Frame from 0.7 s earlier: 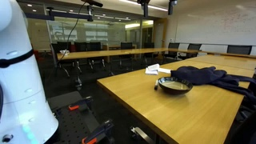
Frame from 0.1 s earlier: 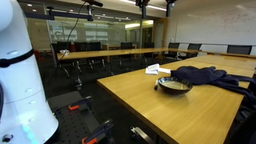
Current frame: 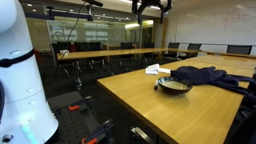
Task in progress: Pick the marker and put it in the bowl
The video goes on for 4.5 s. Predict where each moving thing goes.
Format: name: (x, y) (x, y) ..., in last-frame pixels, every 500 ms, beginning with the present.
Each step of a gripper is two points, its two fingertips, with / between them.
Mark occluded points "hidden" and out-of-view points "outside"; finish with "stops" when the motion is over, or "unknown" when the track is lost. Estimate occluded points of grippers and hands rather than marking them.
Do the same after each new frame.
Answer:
white marker with black cap: (156, 85) (156, 85) (156, 85) (156, 85) (156, 85) (154, 82) (153, 79) (162, 81) (170, 83) (174, 84)
black robot gripper: (140, 25)/(162, 24) (142, 45)/(160, 46) (145, 66)/(157, 67) (151, 78)/(164, 79) (152, 82)/(162, 83) (150, 78)/(156, 79) (151, 75)/(154, 76) (159, 77)/(162, 77) (167, 78)/(170, 78) (171, 79)/(175, 79)

